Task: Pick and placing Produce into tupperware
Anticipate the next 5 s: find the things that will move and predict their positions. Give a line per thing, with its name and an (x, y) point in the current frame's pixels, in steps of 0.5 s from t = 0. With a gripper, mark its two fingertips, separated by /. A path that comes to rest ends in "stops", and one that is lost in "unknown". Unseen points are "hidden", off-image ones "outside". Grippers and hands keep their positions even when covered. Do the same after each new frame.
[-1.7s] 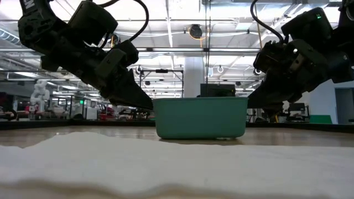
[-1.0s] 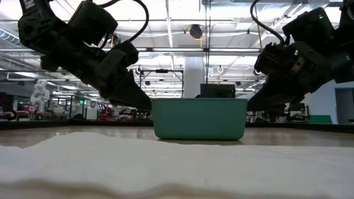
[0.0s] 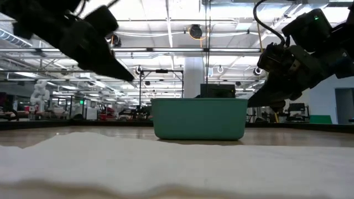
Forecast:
robot's left gripper: (135, 80)/(134, 79) (103, 34)/(101, 31) (85, 39)/(83, 37) (80, 42)/(78, 40) (83, 49)/(82, 47) (84, 49)/(83, 47) (84, 49)/(83, 48) (84, 52)/(82, 51) (84, 53)/(82, 52) (83, 54)/(82, 52) (83, 56)/(81, 55)
robot's right gripper: (244, 107)/(244, 107) (244, 106)/(244, 106) (244, 106)/(244, 106) (244, 106)/(244, 106) (241, 101)/(241, 101) (233, 95)/(233, 95) (225, 100)/(225, 101) (220, 86)/(216, 87) (209, 84)/(204, 89) (206, 106)/(200, 107) (206, 117)/(198, 117)

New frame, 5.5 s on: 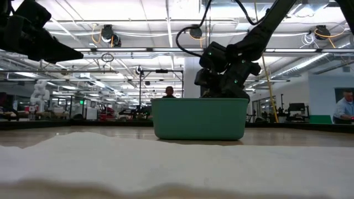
red strawberry: hidden hidden hidden hidden hidden hidden (209, 67) (228, 43) (244, 29) (258, 22) (261, 20)
robot's right gripper: (203, 127)/(196, 127) (201, 126)/(194, 126) (200, 126)/(195, 126) (199, 126)/(196, 126) (198, 116)/(195, 117) (195, 101)/(192, 103) (205, 62)/(203, 65) (224, 39)/(222, 44) (245, 18)/(241, 25) (261, 14)/(254, 23) (261, 14)/(255, 22)

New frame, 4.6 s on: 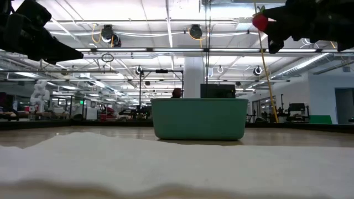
red strawberry: (261, 20) (261, 20) (254, 15) (238, 18) (218, 29) (202, 44) (204, 70) (210, 93) (210, 96) hidden hidden
robot's right gripper: (261, 13)/(255, 22) (261, 14)/(255, 22) (260, 11)/(254, 19) (230, 1)/(226, 10) (205, 21)/(204, 30) (197, 36)/(196, 46) (199, 64)/(196, 73) (205, 92)/(202, 99) (207, 95)/(202, 102) (206, 102)/(202, 109) (203, 109)/(200, 116)

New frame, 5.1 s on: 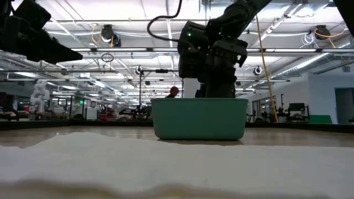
green tupperware container: (199, 119) (201, 119) (210, 118) (215, 119) (217, 118) stops
robot's right gripper: (203, 114)/(201, 120) (206, 119)/(203, 125) (212, 123)/(207, 128) (219, 129)/(212, 133) (219, 130)/(211, 135) (217, 121)/(208, 127) (204, 98)/(198, 102) (201, 106)/(201, 106) (212, 111)/(212, 111) (220, 113)/(220, 113) (222, 113)/(222, 113)

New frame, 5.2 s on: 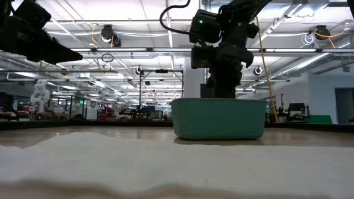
robot's left gripper: (82, 57)/(80, 56) (82, 57)/(80, 56) (82, 57)/(80, 56) (82, 57)/(80, 56) (82, 57)/(80, 56) (82, 56)/(80, 55) (86, 34)/(85, 33) (81, 12)/(81, 12) (76, 5)/(76, 5) (74, 8)/(74, 8) (72, 5)/(72, 5)
robot's right gripper: (213, 110)/(213, 110) (223, 114)/(223, 114) (228, 119)/(228, 119) (227, 119)/(227, 119) (228, 119)/(228, 119) (223, 118)/(223, 118) (213, 55)/(213, 55) outside outside outside (290, 4)/(290, 4)

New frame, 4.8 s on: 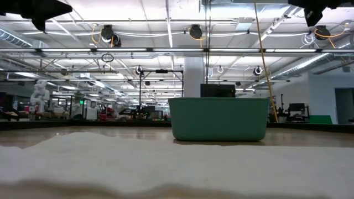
robot's left gripper: (72, 7)/(72, 7) outside (74, 4)/(74, 4) (85, 32)/(85, 32) (87, 42)/(87, 42) (82, 44)/(82, 44) (80, 55)/(80, 55) (78, 52)/(78, 52) (84, 51)/(84, 51) stops
robot's right gripper: outside (289, 7)/(289, 7) (286, 5)/(286, 5) (283, 12)/(283, 12) (279, 33)/(279, 33) (277, 40)/(277, 40) (277, 55)/(277, 55) (277, 58)/(277, 58) (276, 53)/(276, 53) stops

